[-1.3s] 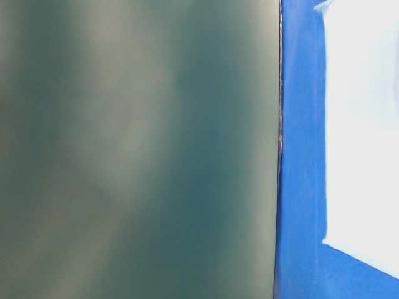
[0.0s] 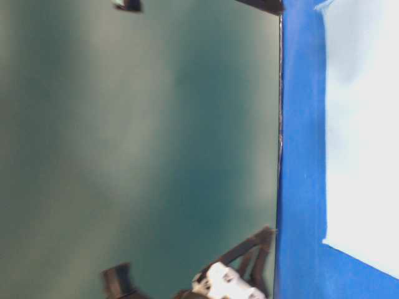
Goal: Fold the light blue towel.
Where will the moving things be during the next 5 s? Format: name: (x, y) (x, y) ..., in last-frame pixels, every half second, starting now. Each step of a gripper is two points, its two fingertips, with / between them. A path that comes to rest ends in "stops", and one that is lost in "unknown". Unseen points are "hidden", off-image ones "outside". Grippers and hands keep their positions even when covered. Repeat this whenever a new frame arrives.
light blue towel: (374, 131) (370, 131) (366, 132) (362, 132) (362, 132) (383, 138) (391, 139) stops
left gripper: (268, 227)/(274, 231) (281, 226)/(287, 230) (295, 225)/(299, 229) (308, 224)/(312, 228) (319, 231)/(323, 236) (379, 261)/(382, 267) (398, 274)/(398, 280) (397, 263)/(398, 276) (358, 236)/(379, 255) (348, 229)/(373, 245) (368, 237)/(384, 249)
right gripper: (281, 14)/(284, 9) (287, 17)/(290, 13) (293, 20)/(296, 16) (299, 24)/(302, 19) (294, 19)/(298, 14) outside outside outside outside outside outside

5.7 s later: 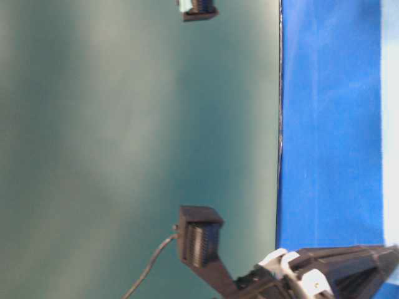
light blue towel: (393, 140) (357, 135) (321, 130) (304, 108) (302, 73) (300, 38) (322, 25) (352, 68) (356, 94) (359, 106) (363, 118)
left gripper: (397, 249)/(398, 254) (325, 234)/(328, 240) (254, 220)/(257, 225) (222, 169)/(226, 174) (217, 93)/(222, 98) (213, 17)/(218, 21) (263, 0)/(269, 3) (333, 60)/(340, 66) (355, 98)/(363, 106) (350, 140)/(389, 151) (283, 206)/(313, 227)
right gripper: outside outside outside outside outside (198, 82)/(201, 80) (223, 60)/(226, 57) (242, 103)/(245, 99) (248, 132)/(251, 128) (252, 132)/(255, 128) (215, 96)/(218, 91)

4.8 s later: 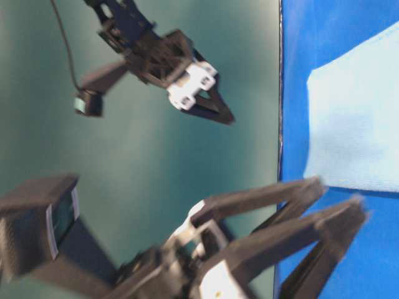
light blue towel: (363, 118) (363, 118) (363, 118) (363, 118) (363, 118) (363, 118) (362, 117) (354, 116) (345, 116) (347, 111) (352, 107)
left gripper: (324, 184)/(365, 207) (225, 237)/(242, 255) (197, 269)/(208, 285) (188, 258)/(198, 271) (233, 200)/(239, 205) (285, 177)/(290, 181) (315, 172)/(319, 176) (296, 172)/(300, 177) (277, 170)/(281, 174) (295, 173)/(300, 178) (318, 178)/(324, 183)
right gripper: (230, 123)/(234, 119) (193, 56)/(197, 53) (189, 11)/(193, 9) (188, 10)/(193, 7) (235, 48)/(239, 44) (286, 75)/(290, 69) (315, 88)/(318, 82) (301, 85)/(304, 79) (284, 75)/(287, 70) (287, 60)/(291, 54) (298, 44)/(302, 38)

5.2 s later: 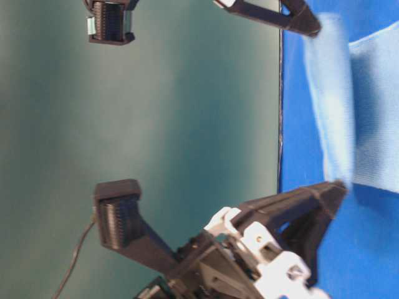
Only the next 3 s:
light blue towel: (358, 104) (373, 106) stops
left gripper: (340, 183)/(346, 189) (388, 194)/(394, 201) (365, 183)/(398, 194) (282, 208)/(307, 224) outside outside outside
right gripper: (315, 35)/(320, 29) (375, 36)/(381, 28) (381, 42)/(388, 32) (287, 34)/(297, 24) outside outside outside

